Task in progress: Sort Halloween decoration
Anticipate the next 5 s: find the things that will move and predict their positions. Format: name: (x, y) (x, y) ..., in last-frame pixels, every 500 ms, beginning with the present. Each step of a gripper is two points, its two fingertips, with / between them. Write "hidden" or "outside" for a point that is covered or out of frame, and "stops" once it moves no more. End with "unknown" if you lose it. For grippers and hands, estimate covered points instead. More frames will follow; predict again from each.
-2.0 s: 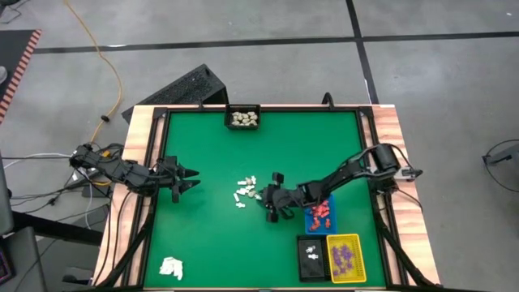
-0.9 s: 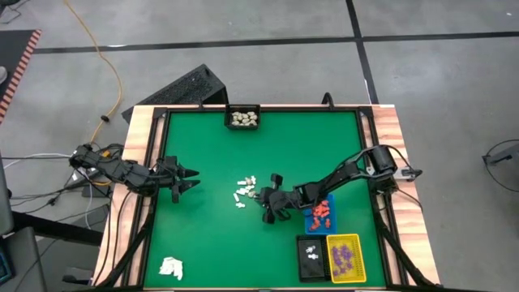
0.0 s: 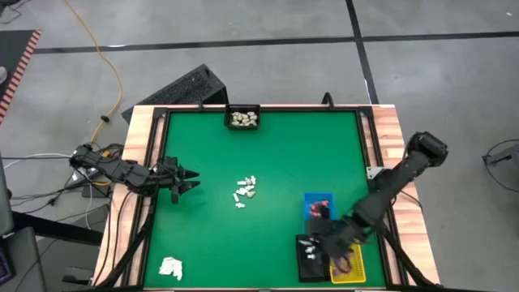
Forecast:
white ghost figure: (305, 243) (313, 249) hidden hidden (317, 245) stops
beige miniature skull: (251, 194) (251, 194) (251, 194) (251, 194) (251, 194) (251, 195) (250, 197) (250, 195) (241, 173) (237, 127) (242, 115)
robot's right gripper: (301, 238)/(301, 238) (311, 251)/(312, 248) (298, 249)/(299, 241) (261, 215)/(261, 205) (253, 204)/(251, 192) (251, 204)/(249, 192) (251, 201)/(250, 193) (250, 197)/(250, 194) (241, 179)/(241, 176) (237, 130)/(239, 127) (248, 107)/(250, 106)

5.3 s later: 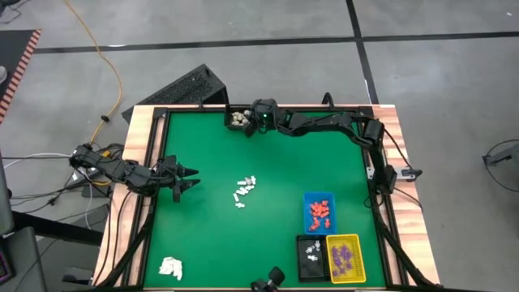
beige miniature skull: (248, 181) (248, 181) (248, 181) (248, 181) (248, 181) (248, 180) (247, 178) (244, 176) (239, 166) (235, 132) (244, 121)
robot's right gripper: (246, 114)/(249, 112) (244, 118)/(251, 112) (245, 167)/(245, 158) (247, 178)/(247, 169) (246, 180)/(247, 171) (245, 183)/(246, 174) (248, 182)/(249, 175) (248, 179)/(248, 177) (240, 171)/(240, 169) (237, 128)/(239, 126) (251, 118)/(253, 116)

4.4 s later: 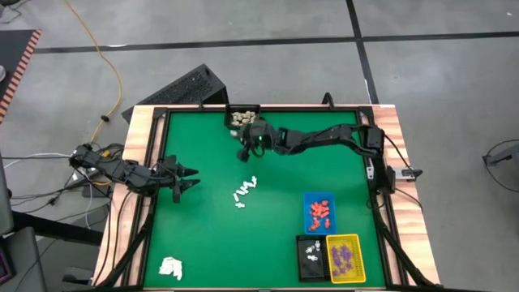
beige miniature skull: (234, 134) (242, 123) stops
robot's right gripper: (236, 135)/(237, 133) (251, 117)/(252, 116) (249, 119)/(254, 115) (244, 155)/(245, 147) (247, 186)/(247, 178) (249, 186)/(250, 178) (252, 185)/(252, 178) (253, 183)/(254, 182) (250, 180)/(250, 180) (285, 223)/(285, 223) (310, 259)/(310, 259)

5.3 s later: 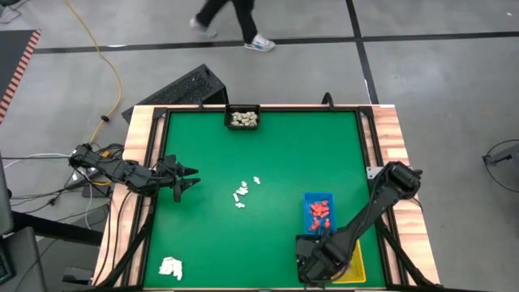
robot's right gripper: (315, 259)/(315, 258) (306, 251)/(307, 243) (263, 198)/(266, 190) (258, 178)/(263, 171) (256, 177)/(261, 170) (253, 181)/(257, 175) (255, 179)/(255, 178) (253, 179)/(253, 178) (285, 238)/(285, 237) (309, 252)/(309, 250) (308, 255)/(310, 248)

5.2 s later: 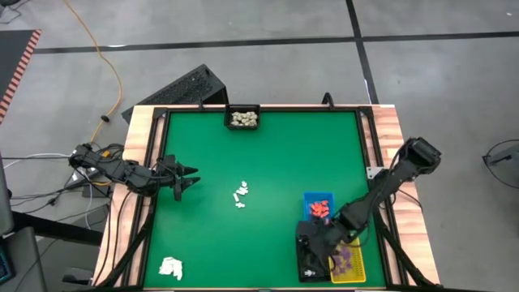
robot's right gripper: (297, 254)/(298, 246) (259, 205)/(261, 197) (244, 190)/(247, 184) (248, 184)/(252, 178) (250, 178)/(254, 172) (249, 178)/(253, 172) (250, 178)/(254, 172) (249, 181)/(252, 175) (252, 182)/(253, 180) (249, 180)/(249, 180) (287, 238)/(287, 237)

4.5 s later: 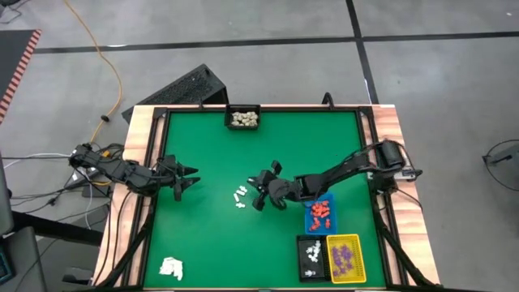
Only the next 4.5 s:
white ghost figure: (251, 180) hidden hidden (316, 272) stops
robot's right gripper: (249, 180)/(249, 180) (287, 238)/(287, 237) (311, 255)/(311, 254) (307, 257)/(309, 249) (263, 216)/(263, 207) (247, 197)/(249, 190) (248, 190)/(250, 183) (245, 190)/(247, 183) stops

